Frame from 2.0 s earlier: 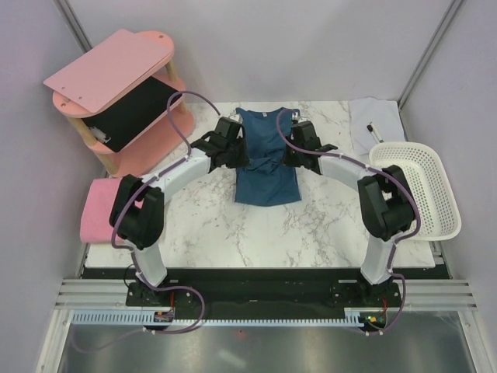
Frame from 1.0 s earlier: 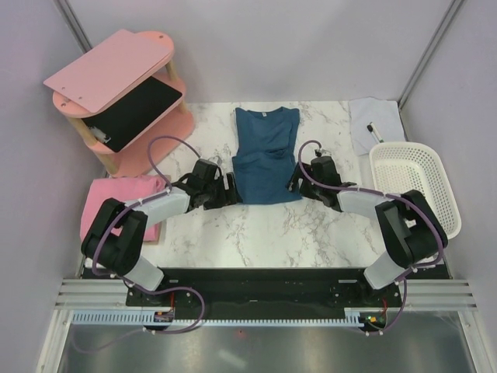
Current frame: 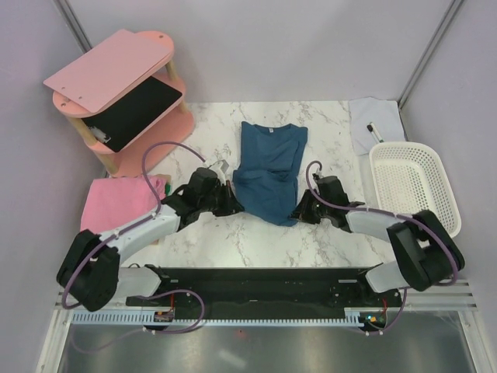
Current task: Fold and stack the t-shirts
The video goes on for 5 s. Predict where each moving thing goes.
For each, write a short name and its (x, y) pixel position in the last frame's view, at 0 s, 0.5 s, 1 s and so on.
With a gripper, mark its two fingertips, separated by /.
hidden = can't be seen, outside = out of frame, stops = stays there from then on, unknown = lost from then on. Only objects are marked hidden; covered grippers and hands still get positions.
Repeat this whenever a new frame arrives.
dark blue t-shirt: (269, 172) (269, 161) (269, 153) (269, 147) (270, 144) (270, 143) (273, 143) (276, 143) (276, 143) (272, 151) (264, 170)
robot's left gripper: (242, 208)/(242, 208) (245, 182)/(245, 182) (248, 140)/(248, 140) (244, 121)/(256, 118) (232, 139)/(249, 135) (235, 159)/(248, 156) (244, 156)/(244, 156) (246, 155)/(246, 155) (234, 159)/(249, 155) (251, 143)/(251, 143) (241, 176)/(241, 176)
robot's right gripper: (289, 217)/(290, 217) (292, 185)/(293, 185) (295, 146)/(296, 146) (292, 129)/(298, 131) (299, 134)/(318, 141) (293, 158)/(301, 163) (297, 160)/(297, 160) (306, 160)/(310, 161) (305, 153)/(325, 159) (296, 132)/(303, 135) (286, 158)/(286, 158)

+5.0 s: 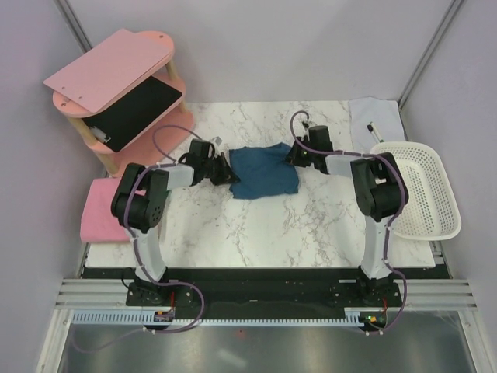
dark blue t-shirt: (263, 171) (260, 190) (260, 190) (262, 189) stops
folded pink t-shirt: (122, 209) (122, 209) (122, 209) (122, 209) (122, 209) (122, 209) (122, 209) (122, 209) (119, 210) (127, 207) (167, 200)
robot's left gripper: (239, 180)/(239, 180) (221, 191)/(237, 187) (235, 173)/(235, 173) (240, 179)/(240, 179) (241, 178)/(241, 178) (203, 168)/(226, 168) (167, 195)/(188, 203) (164, 193)/(182, 201) (151, 194)/(166, 199) (161, 199)/(161, 199) (204, 180)/(204, 180)
robot's right gripper: (285, 162)/(285, 162) (282, 183)/(302, 186) (283, 173)/(283, 173) (283, 166)/(283, 166) (293, 152)/(295, 152) (280, 151)/(302, 151) (287, 168)/(310, 169) (296, 170)/(318, 172) (301, 170)/(322, 173) (304, 176)/(324, 180) (303, 182)/(323, 186)

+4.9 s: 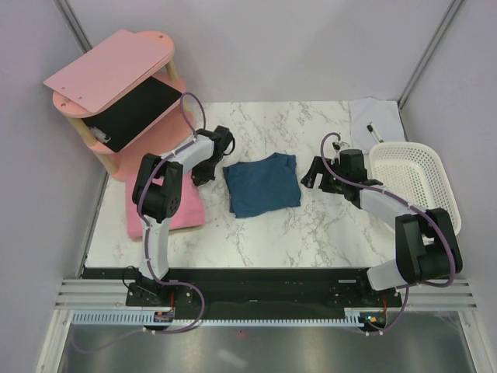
dark blue t-shirt: (264, 186) (264, 186) (264, 186) (264, 186) (265, 186) (270, 185) (274, 185) (276, 183) (267, 181) (241, 173) (205, 164)
folded pink t-shirt: (164, 201) (181, 195) stops
robot's left gripper: (195, 186)/(195, 186) (209, 173)/(229, 176) (223, 185)/(243, 185) (226, 197)/(245, 193) (232, 195)/(250, 190) (235, 195)/(254, 190) (244, 191)/(262, 186) (265, 190)/(265, 189) (257, 178)/(258, 178) (233, 165)/(233, 165) (196, 159)/(197, 158)
robot's right gripper: (303, 181)/(323, 185) (301, 184)/(321, 188) (299, 187)/(318, 192) (289, 178)/(302, 182) (291, 185)/(291, 185) (296, 185)/(296, 185) (300, 186)/(300, 186) (292, 180)/(308, 184) (301, 179)/(320, 183) (300, 189)/(318, 194) (298, 191)/(316, 195)

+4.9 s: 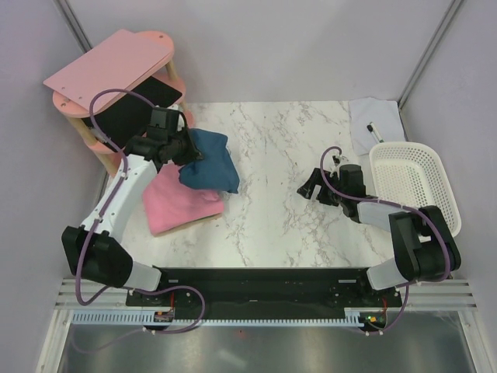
dark blue t-shirt: (209, 162) (189, 176) (186, 182) (184, 187) (182, 190) (182, 190) (182, 190) (181, 191) stops
robot's left gripper: (201, 157)/(201, 157) (174, 173)/(174, 173) (162, 189)/(163, 189) (153, 202)/(167, 193) (141, 188)/(164, 174) (151, 190)/(172, 177) (151, 191)/(173, 178) (148, 196)/(170, 183) (144, 188)/(167, 176) (140, 181)/(163, 169) (140, 182)/(164, 169)
robot's right gripper: (298, 191)/(316, 195) (297, 190)/(315, 195) (295, 190)/(312, 194) (294, 189)/(311, 193) (285, 194)/(303, 196) (228, 169)/(247, 164) (202, 159)/(216, 154) (185, 157)/(199, 151) (179, 172)/(191, 166) (178, 170)/(190, 164) (182, 165)/(182, 165)

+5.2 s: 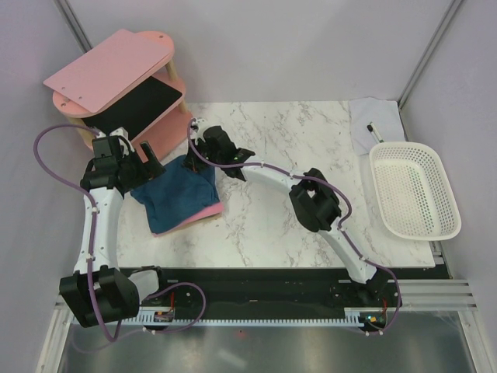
dark blue t-shirt: (178, 192) (180, 189) (186, 183) (187, 185) (187, 185) (187, 187) (185, 187) (185, 188) (185, 189) (174, 193) (152, 200)
folded pink t-shirt: (182, 198) (182, 198) (183, 199) (183, 199) (183, 199) (183, 200) (181, 199) (181, 199) (181, 199) (172, 201) (151, 207)
robot's left gripper: (140, 182)/(164, 169) (143, 186)/(166, 174) (147, 189)/(170, 177) (147, 186)/(170, 175) (185, 191)/(185, 191) (189, 201)/(189, 201) (183, 201)/(183, 201) (178, 161)/(178, 161) (228, 180)/(228, 180) (220, 200)/(220, 200) (196, 210)/(196, 210)
robot's right gripper: (182, 165)/(182, 165) (183, 153)/(183, 153) (203, 150)/(203, 150) (206, 158)/(227, 152) (214, 146)/(237, 141) (197, 158)/(217, 152) (193, 161)/(212, 154) (213, 161)/(234, 154) (247, 164)/(268, 161) (255, 164)/(276, 163) (256, 164)/(277, 163)

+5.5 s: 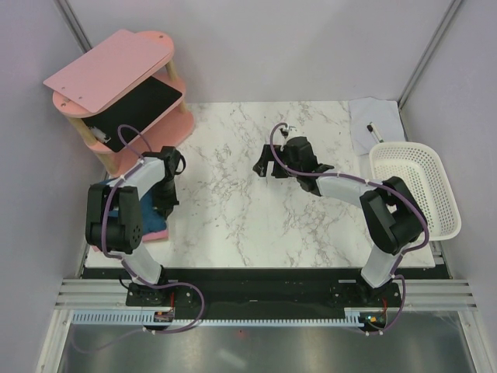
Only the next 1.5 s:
robot's left gripper: (164, 219)/(164, 219) (161, 218)/(161, 218) (180, 177)/(202, 175) (220, 173)/(242, 175)
robot's right gripper: (255, 168)/(275, 167) (256, 168)/(276, 167) (267, 161)/(289, 160) (342, 156)/(363, 165)

